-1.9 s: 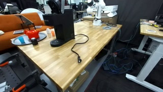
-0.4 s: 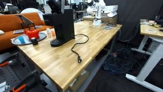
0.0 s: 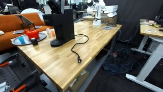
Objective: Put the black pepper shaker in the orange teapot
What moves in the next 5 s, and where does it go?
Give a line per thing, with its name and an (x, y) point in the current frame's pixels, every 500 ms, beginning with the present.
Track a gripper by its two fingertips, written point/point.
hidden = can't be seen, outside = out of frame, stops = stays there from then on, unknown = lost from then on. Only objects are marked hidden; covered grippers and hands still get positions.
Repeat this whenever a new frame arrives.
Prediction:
gripper: (23, 5)/(16, 5) (19, 10)/(11, 9) (19, 15)/(12, 14) (19, 15)/(12, 14) (23, 21)/(17, 19) (25, 27)/(19, 25) (26, 27)/(20, 25) (30, 31)/(25, 28) (30, 36)/(25, 33) (29, 38)/(25, 35) (30, 38)/(25, 36)

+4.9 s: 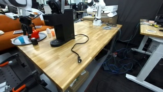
black pepper shaker: (34, 41) (34, 41) (34, 41) (34, 41) (35, 41) (35, 41) (34, 41) (29, 33) (26, 30) (24, 28) (24, 26)
gripper: (30, 38)/(25, 35) (33, 40)/(28, 38) (35, 40)/(29, 38) (37, 41)/(32, 39) (36, 42)/(32, 40) (35, 42)/(33, 41) (35, 41)/(33, 40) (30, 34)/(27, 33) (25, 28)/(23, 27) stops

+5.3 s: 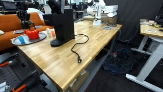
black pepper shaker: (25, 26) (28, 24) (29, 24) (29, 24) (26, 23) (25, 23) (28, 25) (29, 26) (29, 27) (30, 28) (30, 29)
gripper: (26, 25)/(23, 24) (29, 24)/(26, 24) (30, 24)/(27, 24) (30, 24)/(27, 24) (26, 22)/(23, 21) (25, 23)/(22, 23) (29, 26)/(26, 25) (29, 26)/(26, 25) (30, 27)/(27, 26) (31, 28)/(28, 27) (31, 28)/(28, 28)

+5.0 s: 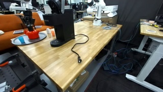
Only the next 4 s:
gripper: (31, 28)/(28, 28) (32, 30)/(28, 29) (31, 30)/(28, 30) (32, 30)/(27, 29) (34, 28)/(26, 28) (25, 19)/(17, 18) (13, 18)/(5, 16) (8, 20)/(3, 18) (6, 21)/(2, 18)

